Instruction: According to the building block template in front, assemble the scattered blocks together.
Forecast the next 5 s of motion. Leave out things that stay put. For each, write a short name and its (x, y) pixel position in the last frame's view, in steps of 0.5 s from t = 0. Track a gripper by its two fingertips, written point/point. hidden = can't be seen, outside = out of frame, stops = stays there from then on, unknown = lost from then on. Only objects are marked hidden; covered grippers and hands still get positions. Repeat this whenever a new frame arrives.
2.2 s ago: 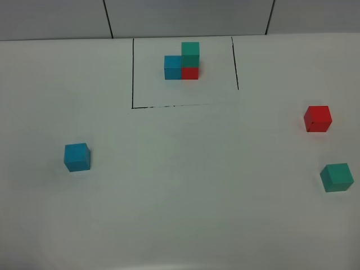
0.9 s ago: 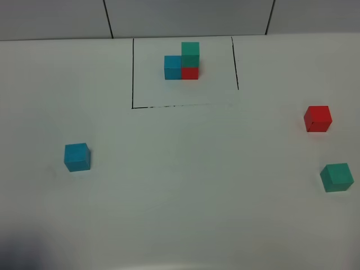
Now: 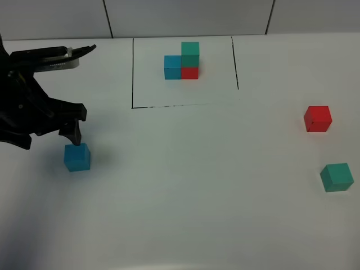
blue cube: (77, 157) (77, 157) (77, 157) (76, 156) (80, 151) (121, 146) (164, 142) (183, 141) (192, 142) (195, 142) (196, 142)
left gripper: (27, 148)/(77, 144) (34, 155)/(82, 150) (44, 163)/(88, 158) (55, 166)/(90, 163) (65, 153)/(88, 158) (112, 145)/(125, 157) (161, 139)/(165, 157) (182, 138)/(181, 157) (189, 139)/(187, 158) (190, 138)/(188, 160) (191, 130)/(189, 153)

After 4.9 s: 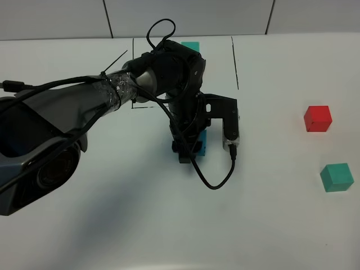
left gripper: (188, 137)/(186, 161) (194, 108)/(196, 125) (126, 64)/(142, 73) (60, 46)/(103, 65) (16, 73)/(55, 85) outside outside outside outside outside outside

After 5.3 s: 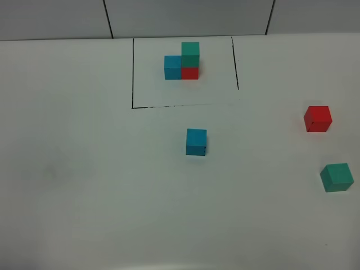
right gripper: outside outside outside outside outside outside (359, 132)/(359, 132) (341, 115)/(359, 115) (314, 114)/(358, 113) (302, 118)/(346, 117) (300, 125)/(342, 124)

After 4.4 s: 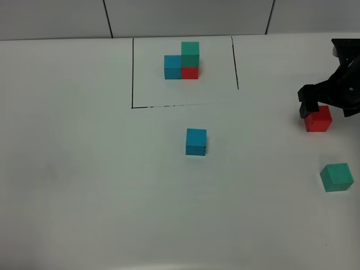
red cube: (318, 119) (318, 119) (318, 119) (314, 113) (265, 133) (245, 135) (231, 138) (224, 141) (219, 143) (216, 143) (216, 143)
right gripper: (303, 118)/(346, 116) (300, 125)/(342, 124) (304, 127)/(337, 125) (306, 121)/(329, 116) (260, 145)/(274, 132) (247, 152)/(253, 135) (236, 155)/(239, 136) (227, 155)/(230, 137) (222, 159)/(226, 140) stops

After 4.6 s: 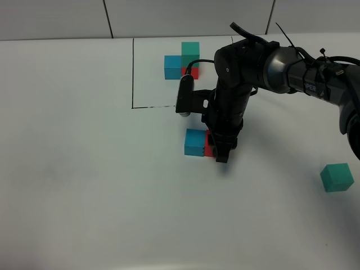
green cube: (337, 177) (337, 177) (337, 177) (337, 177) (337, 177) (337, 177) (337, 177) (336, 177) (327, 165) (305, 141) (247, 130)
right gripper: (222, 161)/(223, 141) (225, 161)/(225, 140) (229, 161)/(227, 140) (250, 160)/(253, 145) (277, 158)/(286, 153) (295, 162)/(311, 162) (306, 173)/(327, 171) (317, 184)/(344, 181) (318, 182)/(342, 172) (308, 167)/(319, 144) (266, 151)/(259, 129)

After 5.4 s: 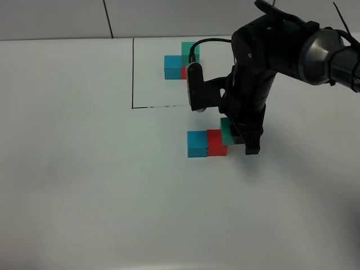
green cube: (232, 131) (222, 129) (223, 132) (222, 132) (220, 133) stops
right gripper: (251, 153)/(245, 131) (237, 146)/(233, 128) (236, 147)/(233, 129) (234, 148)/(232, 129) (233, 148)/(231, 130) (232, 148)/(230, 130) (231, 148)/(229, 130) (232, 148)/(229, 130) (227, 149)/(231, 129) (241, 138)/(249, 121) (269, 126)/(283, 119)

